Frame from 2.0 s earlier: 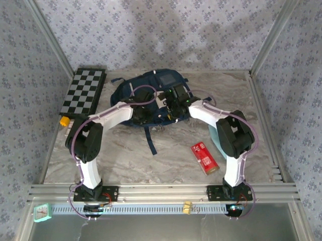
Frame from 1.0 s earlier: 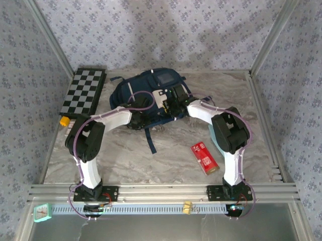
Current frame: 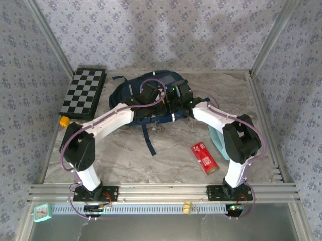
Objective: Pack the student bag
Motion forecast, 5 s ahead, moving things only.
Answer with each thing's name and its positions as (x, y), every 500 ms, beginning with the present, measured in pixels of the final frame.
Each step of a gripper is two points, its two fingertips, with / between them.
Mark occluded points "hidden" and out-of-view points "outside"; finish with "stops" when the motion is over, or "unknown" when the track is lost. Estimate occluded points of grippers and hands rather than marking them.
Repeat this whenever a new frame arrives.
navy blue backpack: (151, 98) (153, 98) (153, 98) (155, 99) (160, 98) (161, 98) (160, 98) (158, 100) stops
left gripper: (163, 110)/(162, 112) (162, 109)/(161, 111) (162, 108)/(160, 110) (149, 110)/(147, 113) (145, 114)/(144, 116) (145, 115)/(143, 117) (148, 117)/(146, 119) (162, 124)/(160, 127) (163, 125)/(161, 128) (162, 125)/(160, 128) (156, 124)/(154, 126)
right gripper: (163, 100)/(165, 104) (164, 100)/(166, 104) (165, 100)/(166, 104) (168, 99)/(170, 103) (174, 100)/(176, 104) (174, 100)/(176, 104) (175, 97)/(178, 102) (179, 87)/(184, 96) (172, 97)/(179, 107) (165, 107)/(174, 118) (162, 111)/(168, 120)

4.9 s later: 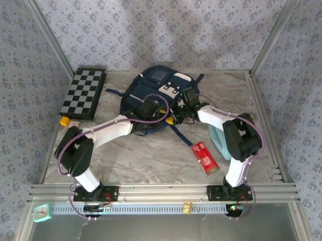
left gripper: (157, 124)/(155, 127) (150, 124)/(149, 126) (146, 124)/(144, 127) (147, 124)/(146, 127) (149, 124)/(147, 127) (155, 125)/(154, 127) (149, 123)/(148, 125) (145, 122)/(144, 125) (141, 123)/(140, 125) (129, 110)/(128, 119) (133, 110)/(132, 118)
right gripper: (160, 111)/(168, 122) (168, 109)/(170, 112) (186, 93)/(188, 97) (175, 103)/(180, 108) (165, 112)/(171, 119) (170, 114)/(174, 118) (182, 107)/(187, 112) (166, 110)/(177, 115) (167, 117)/(171, 120) (171, 119)/(173, 122) (168, 119)/(175, 121)

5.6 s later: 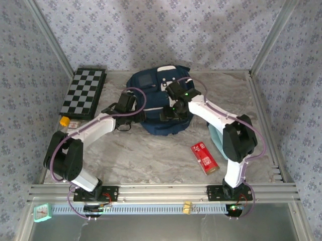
navy blue backpack: (161, 98) (164, 99) (166, 99) (168, 99) (167, 98) (165, 96) (162, 100) (159, 104) (158, 105) stops
light teal pencil case: (223, 141) (223, 141) (223, 141) (223, 141) (223, 141) (223, 141) (223, 141) (223, 141) (215, 128) (202, 107) (186, 112)
left gripper: (143, 114)/(141, 120) (156, 116)/(153, 122) (169, 117)/(165, 123) (178, 119)/(174, 126) (181, 120)/(179, 122) (174, 103)/(172, 105) (167, 98)/(165, 100) (163, 101)/(161, 103) (160, 102)/(158, 104) (159, 102)/(157, 104) (157, 103)/(155, 105)
right gripper: (162, 119)/(176, 119) (184, 122)/(201, 128) (206, 125)/(226, 137) (220, 127)/(242, 143) (219, 127)/(241, 143) (213, 129)/(236, 141) (212, 134)/(232, 140) (218, 136)/(228, 138) (214, 124)/(218, 126) (204, 104)/(205, 108) (188, 109)/(189, 112)

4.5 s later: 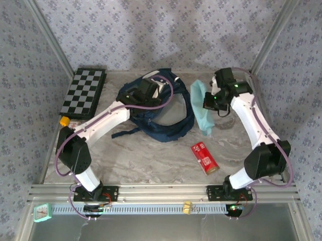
light teal pencil case: (202, 107) (186, 112) (174, 116) (172, 117) (170, 114) (167, 109) (165, 108) (163, 108) (162, 108) hidden hidden
left gripper: (159, 102)/(157, 104) (157, 103)/(155, 105) (157, 102)/(155, 104) (156, 102)/(154, 104) (157, 101)/(155, 103) (157, 101)/(155, 103) (157, 101)/(155, 103) (156, 101)/(154, 103) (154, 102)/(152, 106) (142, 108)/(140, 117) (140, 114)/(135, 126)
right gripper: (204, 104)/(205, 108) (188, 109)/(189, 112) (174, 111)/(176, 115) (174, 112)/(182, 116) (172, 113)/(179, 116) (168, 113)/(172, 116) (168, 113)/(172, 116) (168, 112)/(175, 116) (170, 113)/(177, 118) (175, 122)/(177, 128) (175, 125)/(175, 132)

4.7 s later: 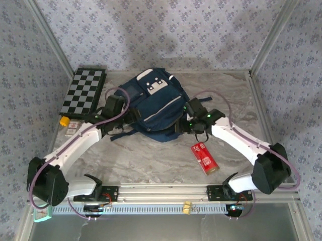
left gripper: (137, 110)/(135, 122) (141, 117)/(135, 129) (148, 117)/(139, 129) (146, 109)/(138, 123) (150, 114)/(143, 124) (151, 107)/(142, 121) (151, 104)/(143, 118) (151, 104)/(143, 118) (150, 104)/(142, 118) stops
right gripper: (177, 126)/(177, 132) (174, 125)/(174, 132) (175, 123)/(175, 130) (177, 122)/(177, 129) (177, 122)/(178, 129) (166, 121)/(168, 128) (151, 116)/(156, 126) (148, 115)/(153, 126) (156, 118)/(161, 128) (156, 122)/(159, 130) (155, 122)/(157, 129)

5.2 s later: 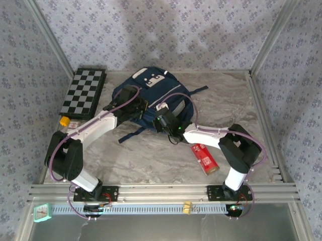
left gripper: (147, 103)/(140, 117) (148, 103)/(141, 118) (148, 105)/(139, 118) (149, 105)/(139, 118) (149, 106)/(139, 118) (150, 111)/(142, 126) (155, 118)/(149, 134) (157, 118)/(152, 134) (157, 119)/(151, 133) (150, 119)/(142, 133) (145, 119)/(136, 134)
right gripper: (154, 122)/(156, 129) (156, 125)/(158, 132) (165, 127)/(167, 135) (168, 123)/(170, 135) (169, 123)/(171, 135) (168, 124)/(170, 136) (168, 124)/(170, 136) (168, 124)/(170, 136) (168, 124)/(170, 136) (166, 125)/(169, 137) (162, 127)/(167, 137)

